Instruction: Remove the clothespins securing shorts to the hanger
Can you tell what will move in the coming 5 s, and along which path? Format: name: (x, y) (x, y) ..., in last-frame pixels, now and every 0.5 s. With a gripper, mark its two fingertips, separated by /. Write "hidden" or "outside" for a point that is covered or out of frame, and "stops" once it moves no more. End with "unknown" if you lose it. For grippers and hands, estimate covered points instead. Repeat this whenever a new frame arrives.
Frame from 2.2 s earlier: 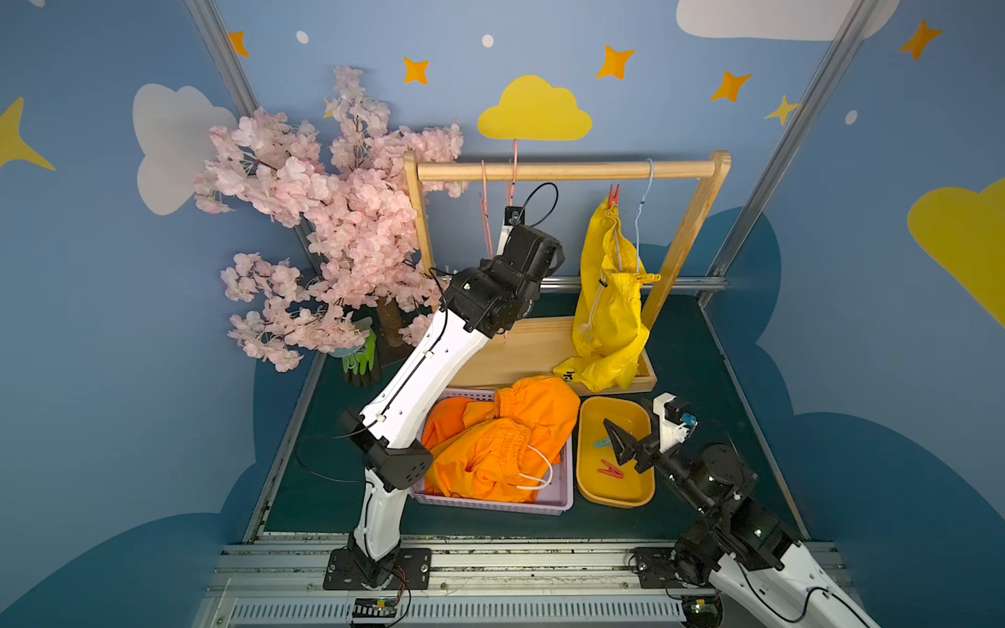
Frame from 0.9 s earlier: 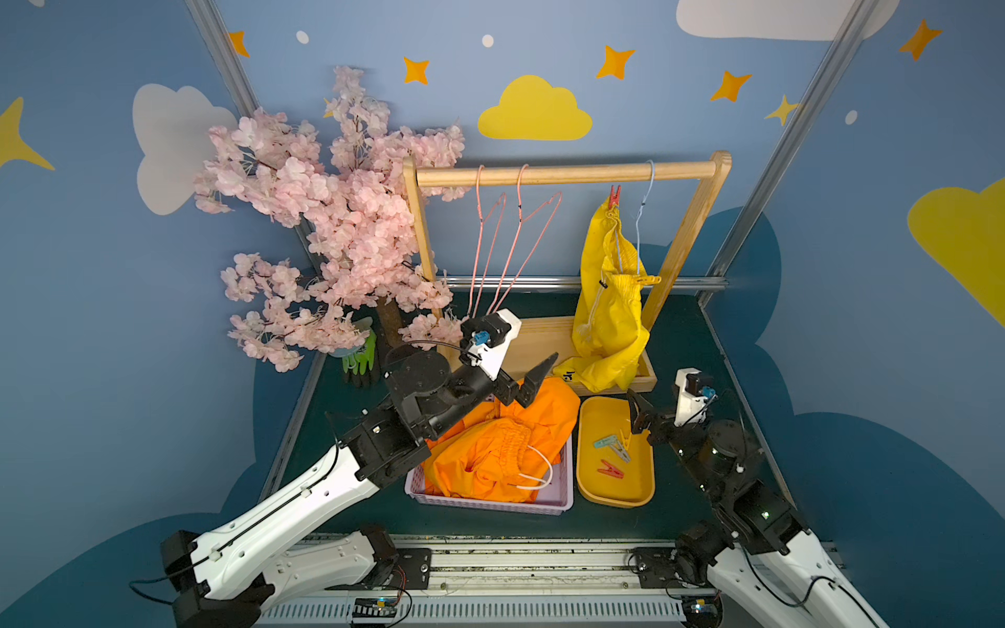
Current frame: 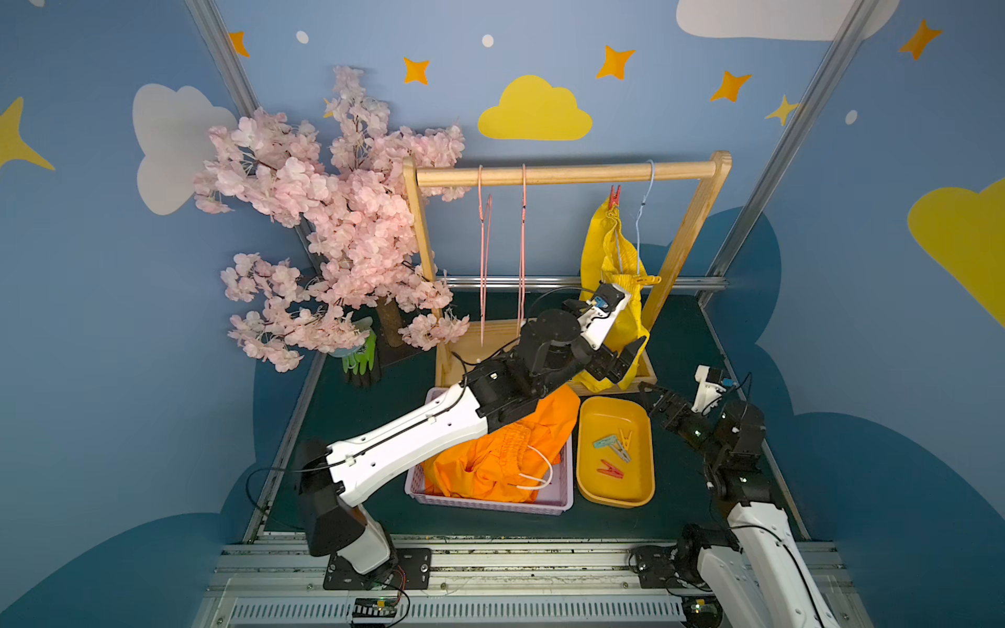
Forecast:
yellow shorts: (608, 308) (609, 305) (634, 305) (622, 299) (613, 311) (605, 317) (597, 314) (580, 300) (552, 298) (519, 348) (501, 374)
light blue wire hanger: (634, 239) (636, 239) (655, 239) (636, 219) (627, 245) (605, 264) (577, 263) (522, 256) (462, 261) (438, 308) (451, 336)
red clothespin: (614, 196) (614, 196) (668, 201) hidden (658, 207) (659, 214) (654, 194) (609, 165) (553, 155) (528, 220) (538, 256)
yellow clothespin: (649, 279) hidden hidden hidden hidden (537, 322) (514, 330) (461, 343) (406, 362) (379, 400) (384, 414)
robot's left gripper: (598, 302)/(640, 333) (616, 288)/(658, 309) (626, 295)/(627, 295) (603, 272)/(604, 273) (587, 299)/(588, 300) (552, 322)/(553, 323) (516, 336)/(517, 337) (474, 336)/(476, 337) (416, 354)/(418, 355) (404, 394)/(405, 395) (394, 411)/(395, 412)
robot's right gripper: (642, 384)/(664, 394) (642, 386)/(666, 397) (643, 387)/(666, 398) (642, 388)/(666, 397) (642, 387)/(667, 397) (644, 387)/(669, 397) (644, 387)/(670, 396) (642, 388)/(669, 396) (647, 382)/(676, 385) (641, 358)/(669, 362) (563, 375)/(590, 369)

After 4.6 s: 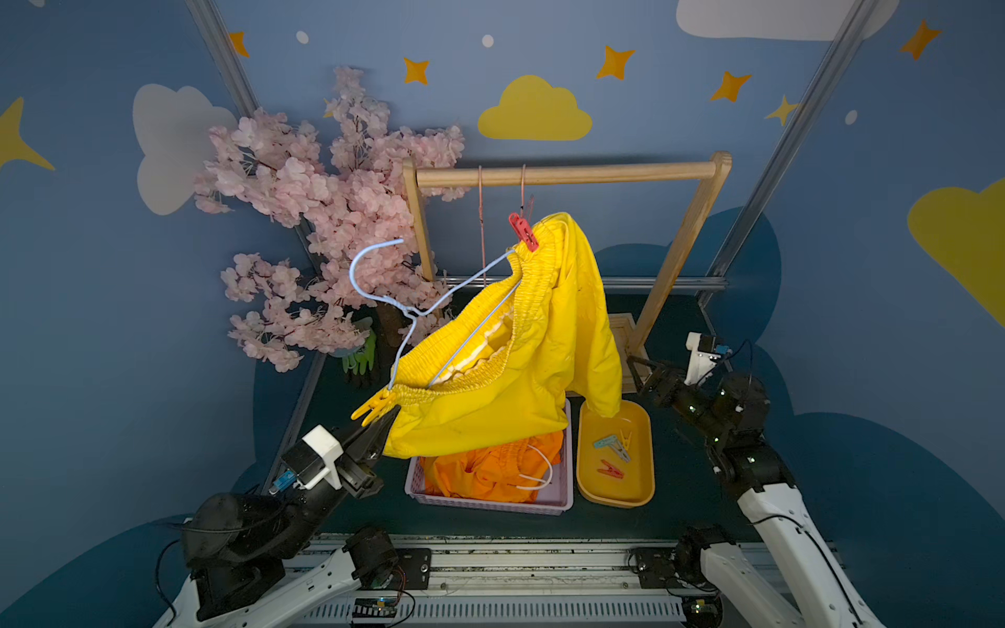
yellow shorts: (512, 358) (498, 378) (510, 396) (523, 413) (516, 423) (513, 429) (517, 430) (520, 430) stops
light blue wire hanger: (433, 317) (455, 341) (495, 352) (534, 363) (530, 377) (530, 389) (536, 395) stops
red clothespin: (523, 232) (542, 262) (569, 298) (597, 334) (592, 354) (592, 370) (600, 378) (606, 382) (608, 382) (610, 380) (622, 366)
yellow clothespin: (374, 408) (386, 416) (430, 410) (474, 403) (468, 413) (465, 421) (465, 425) (465, 427) (467, 427) (469, 426) (472, 421)
robot's left gripper: (392, 400)/(393, 401) (402, 412)/(403, 413) (452, 414)/(453, 415) (472, 414)/(473, 415) (469, 419)/(469, 419) (463, 435)/(464, 436) (466, 439)/(467, 440) (468, 440)/(468, 441) (469, 439)/(469, 440) stops
robot's right gripper: (629, 358)/(656, 361) (547, 380)/(574, 372) (504, 406)/(529, 394) (565, 411)/(592, 407) (631, 384)/(654, 390) (610, 355)/(616, 346) (596, 367)/(598, 352) (595, 369)/(596, 357) (594, 366)/(594, 363) (594, 360)/(594, 359) (624, 339)/(624, 338)

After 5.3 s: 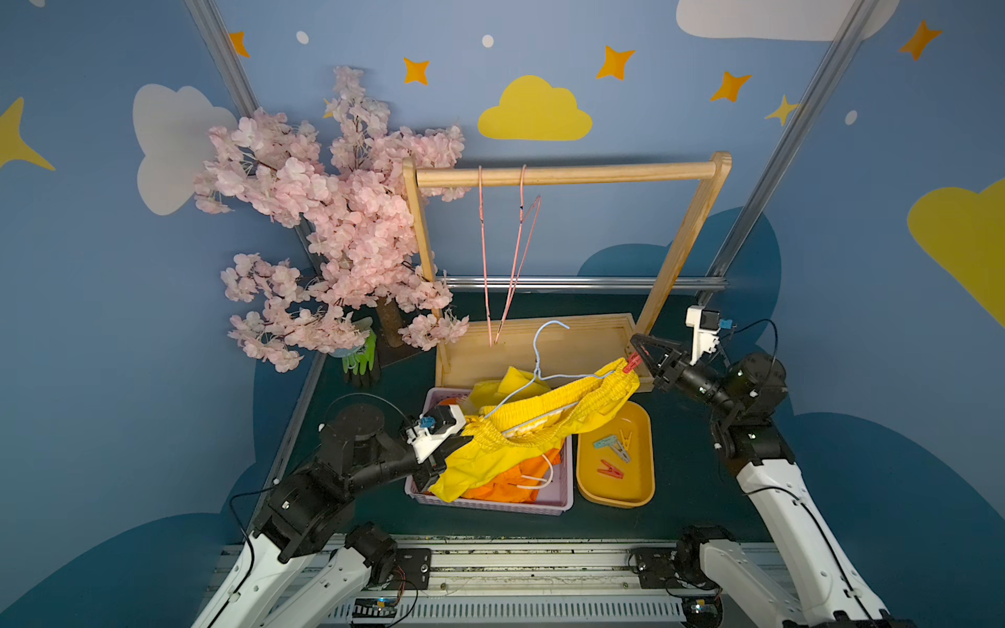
yellow shorts: (526, 427) (513, 430) (507, 411) (507, 409) (509, 411) (516, 419) (517, 422) (514, 420) (510, 423) stops
light blue wire hanger: (539, 389) (535, 394) (507, 366) (506, 362) (512, 366) (531, 378) (535, 381) (539, 375) stops
red clothespin: (631, 363) (652, 356) (645, 392) (628, 426) (613, 442) (602, 450) stops
yellow clothespin: (471, 421) (471, 422) (449, 407) (448, 404) (452, 405) (462, 414) (468, 414) (475, 407) (484, 403) stops
robot's left gripper: (469, 432)/(470, 433) (466, 434)/(467, 435) (447, 413)/(448, 414) (446, 410)/(447, 411) (451, 413)/(452, 414) (465, 424)/(466, 425) (469, 427)/(470, 428) (475, 418)/(476, 418) (482, 415)/(482, 416) stops
robot's right gripper: (635, 336)/(636, 336) (659, 330)/(660, 330) (650, 368)/(651, 368) (628, 403)/(629, 403) (608, 420)/(610, 421) (602, 417)/(617, 418) (620, 394)/(635, 392) (623, 376)/(636, 368) (572, 357)/(584, 343) (544, 355)/(556, 340) (546, 342)/(547, 340)

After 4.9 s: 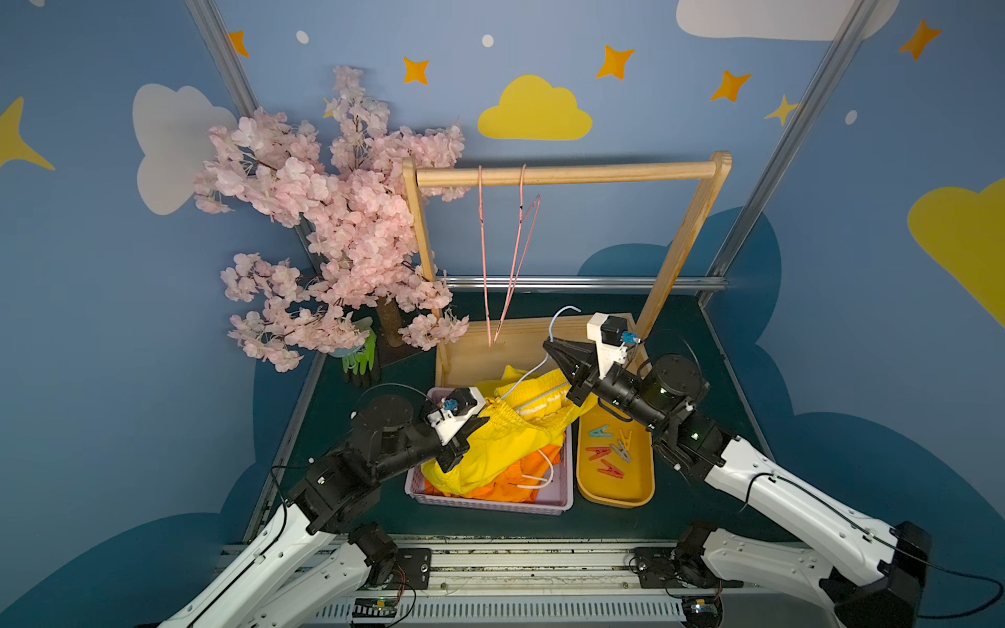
light blue wire hanger: (543, 377) (545, 377) (543, 378) (543, 382) (540, 391) (532, 400) stops
yellow clothespin: (490, 403) (492, 403) (492, 403) (493, 406) (478, 401) (472, 396) (495, 402) (525, 410) (537, 416) (552, 430) (555, 434)
robot's left gripper: (486, 414)/(487, 415) (474, 394)/(497, 437) (489, 392)/(504, 417) (498, 401)/(498, 402) (482, 388)/(483, 389) (478, 382)/(478, 383) (497, 389)/(498, 390) (535, 404)/(536, 405) (540, 403)/(541, 404) (558, 423)/(559, 425) (562, 424)/(563, 425)
robot's right gripper: (546, 342)/(547, 342) (550, 341)/(551, 340) (548, 342)/(549, 341) (549, 344)/(550, 343) (542, 352)/(543, 351) (523, 367)/(524, 366) (517, 369)/(519, 368) (514, 375)/(524, 371) (570, 373)/(580, 366) (573, 419)/(575, 408) (564, 441)/(563, 430)

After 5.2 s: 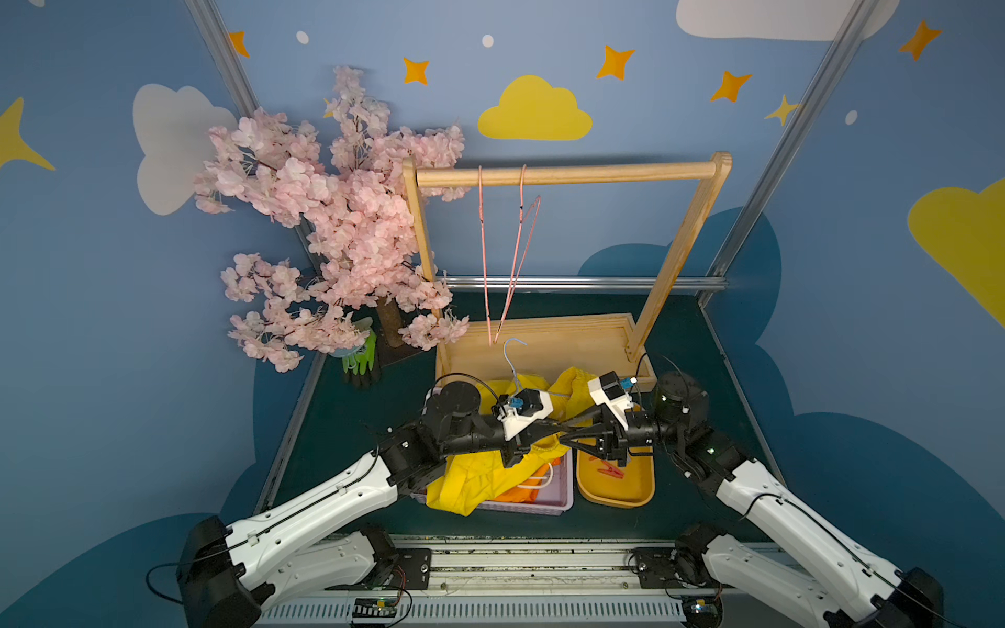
yellow clothespin: (554, 435) (552, 436) (551, 438) (551, 436) (552, 433) (553, 435) (554, 438) (561, 436) (562, 421) (580, 405) (633, 407)
robot's left gripper: (560, 424)/(561, 425) (558, 426)/(559, 427) (556, 425)/(557, 426) (558, 427)/(558, 428) (557, 418)/(559, 422) (557, 417)/(558, 420) (559, 427)/(559, 429) (566, 430)/(566, 432) (561, 403)/(572, 441) (529, 367)/(558, 410) (510, 361)/(546, 393)
robot's right gripper: (560, 440)/(558, 430) (558, 439)/(558, 428) (552, 445)/(550, 430) (545, 449)/(541, 430) (543, 441)/(542, 435) (548, 441)/(547, 423) (561, 451)/(559, 418) (554, 454)/(549, 425) (547, 442)/(546, 436) (571, 403)/(575, 399) (628, 410)/(634, 411)

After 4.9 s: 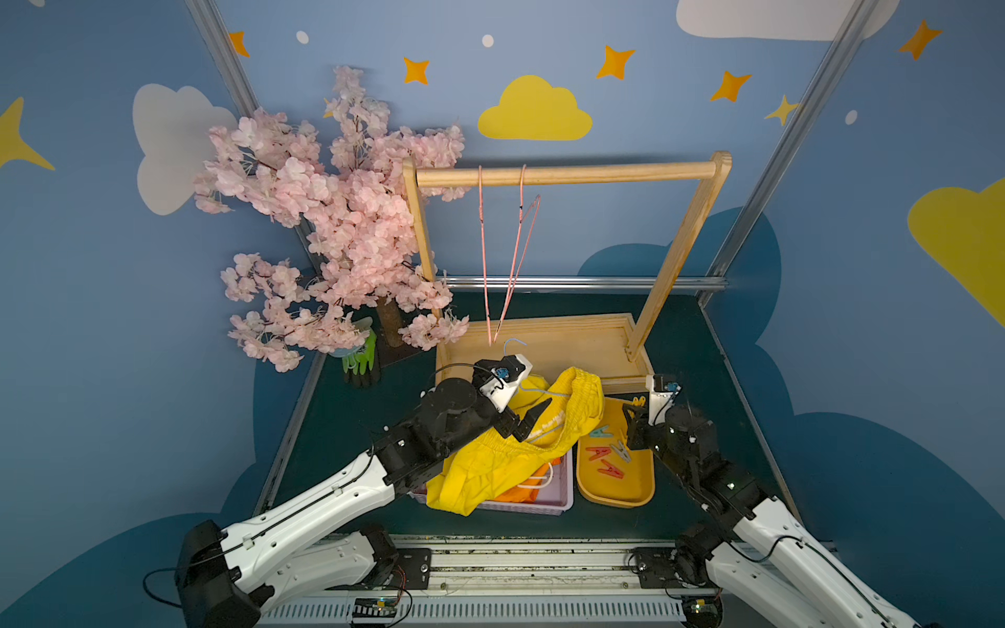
yellow clothespin: (634, 403) (629, 420) (625, 424) (623, 419) stops
robot's left gripper: (514, 362)/(549, 397) (487, 361)/(526, 383) (482, 367)/(521, 383) (496, 367)/(528, 383) (571, 392)/(594, 416) (598, 402)/(622, 424) (592, 395)/(620, 416) (583, 383)/(612, 402) (532, 369)/(566, 382) (491, 370)/(526, 376) (497, 366)/(527, 371)
robot's right gripper: (626, 405)/(633, 405) (622, 427)/(628, 428) (607, 426)/(635, 428) (595, 424)/(622, 425) (592, 432)/(613, 421) (590, 440)/(609, 428) (594, 443)/(613, 430) (607, 437)/(630, 428) (602, 427)/(624, 422) (597, 411)/(619, 407) (600, 409)/(623, 405)

